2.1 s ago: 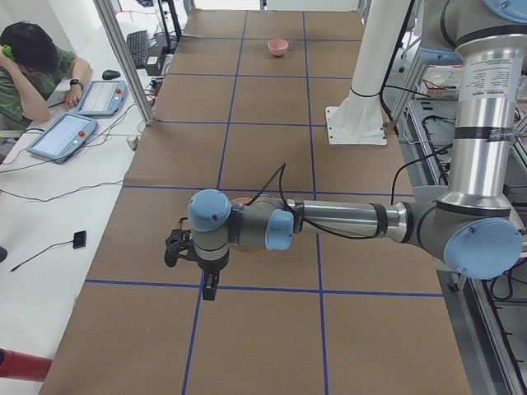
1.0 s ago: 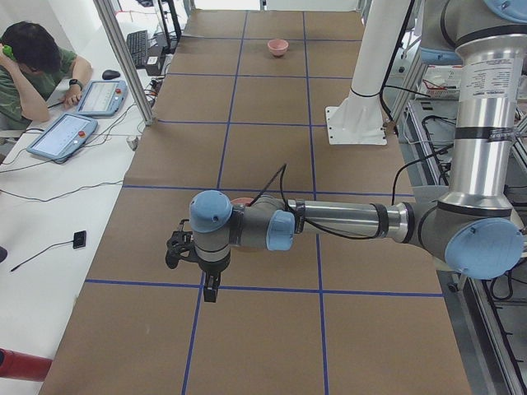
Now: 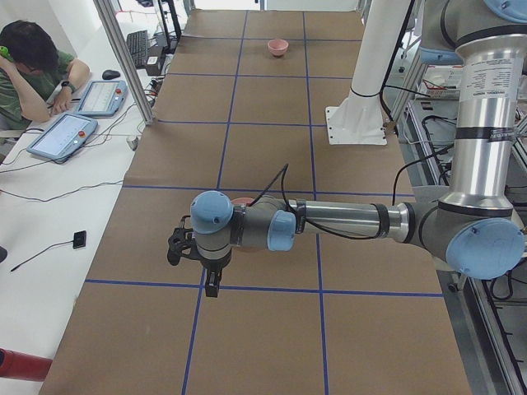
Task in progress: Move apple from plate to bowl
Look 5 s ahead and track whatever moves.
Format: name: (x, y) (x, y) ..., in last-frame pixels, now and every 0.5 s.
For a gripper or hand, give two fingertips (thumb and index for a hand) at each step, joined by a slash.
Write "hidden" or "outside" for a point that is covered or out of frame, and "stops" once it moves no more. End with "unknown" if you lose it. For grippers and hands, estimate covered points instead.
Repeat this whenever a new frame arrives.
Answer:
small pink bowl: (278, 48) (278, 48) (278, 48) (278, 48) (278, 48) (278, 48) (275, 46) (269, 41) (262, 37) (252, 40) (248, 44)
hand on the right: (51, 106)/(53, 114) (51, 106)/(52, 115) (50, 106)/(52, 115) (49, 105)/(52, 115) (54, 105)/(58, 114) (60, 105)/(65, 113) (64, 105)/(70, 113) (64, 106)/(71, 115) (64, 106)/(71, 115) (60, 95)/(66, 104) (64, 87)/(68, 95)
robot's left gripper: (214, 291)/(220, 260) (214, 288)/(220, 257) (214, 285)/(221, 255) (214, 284)/(220, 255) (214, 285)/(221, 255) (214, 284)/(220, 254) (214, 283)/(220, 254) (209, 279)/(216, 249) (205, 255)/(211, 228) (218, 226)/(220, 202) (228, 217)/(228, 196)
robot's right gripper: (258, 5)/outside (261, 13)/(260, 8) (271, 26)/(269, 22) (278, 35)/(275, 31) (277, 42)/(275, 38) (279, 46)/(277, 42) (278, 47)/(278, 46) (273, 44)/(273, 44) (263, 38)/(263, 37) (254, 39)/(254, 39) (247, 41)/(247, 41)

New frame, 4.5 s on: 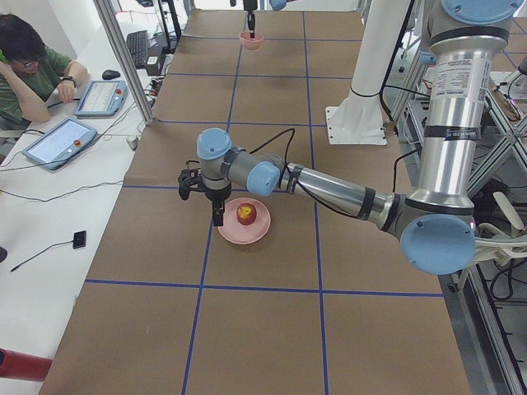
red-yellow apple: (246, 214) (246, 214) (246, 214) (246, 214) (246, 214) (246, 214) (246, 214) (247, 208) (246, 189) (239, 161) (235, 148)
small pink bowl: (251, 40) (248, 44) (245, 48) (245, 52) (247, 56) (248, 60) (248, 66) (248, 71) (246, 73) hidden hidden
hand on the right: (59, 94)/(66, 103) (65, 86)/(68, 94) (70, 79)/(70, 85) (72, 77)/(72, 84) (72, 79)/(74, 86) stops
robot's left gripper: (219, 225)/(221, 201) (229, 217)/(229, 196) (235, 220)/(235, 200) (234, 222)/(233, 202) (236, 223)/(236, 203) (240, 224)/(240, 205) (245, 225)/(245, 206) (251, 224)/(250, 206) (251, 201)/(250, 185) (243, 170)/(242, 154) (237, 156)/(236, 140)
robot's right gripper: (253, 40)/(253, 39) (247, 41)/(247, 41) (247, 47)/(247, 46) (248, 50)/(248, 50) (249, 53)/(249, 52) (251, 58)/(251, 58) (252, 65)/(253, 65) (251, 67)/(251, 67) (248, 74)/(248, 74) (243, 95)/(243, 95) (246, 109)/(246, 109)

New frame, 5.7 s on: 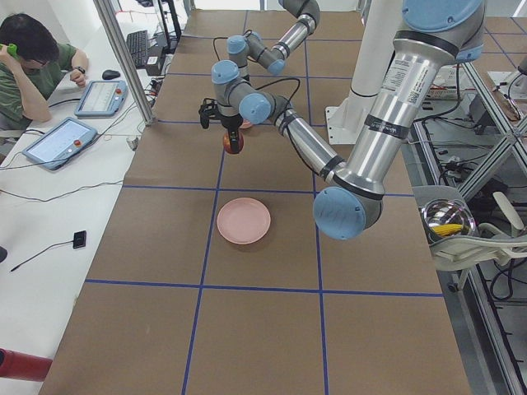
red-yellow apple: (233, 143) (235, 128) (238, 117) (241, 114) (243, 111) (243, 112) stops
robot's left gripper: (236, 154)/(235, 138) (236, 144)/(234, 129) (242, 123)/(239, 110) (244, 114)/(240, 102) (248, 118)/(245, 107) (248, 122)/(245, 111) (248, 120)/(244, 107) (236, 113)/(235, 100) (225, 145)/(229, 130) (213, 201)/(222, 180) (221, 259)/(229, 232)
robot's right gripper: (245, 113)/(245, 112) (235, 103)/(237, 96) (225, 78)/(230, 70) (226, 55)/(228, 48) (227, 45)/(229, 38) (228, 44)/(230, 36) (228, 43)/(230, 35) (228, 36)/(231, 28) (239, 27)/(239, 19) (248, 18)/(248, 11) (251, 14)/(252, 7)

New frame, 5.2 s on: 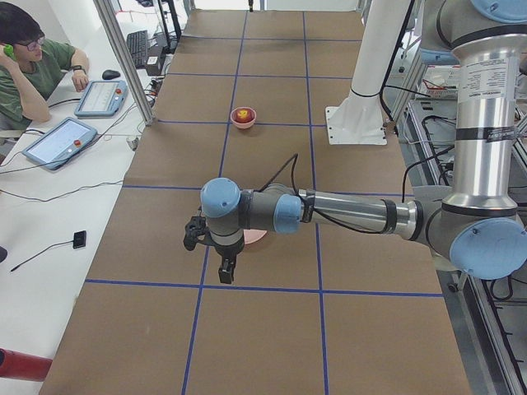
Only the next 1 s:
hand on the left: (12, 57)/(7, 47) (10, 62)/(9, 60) (8, 67)/(12, 74)

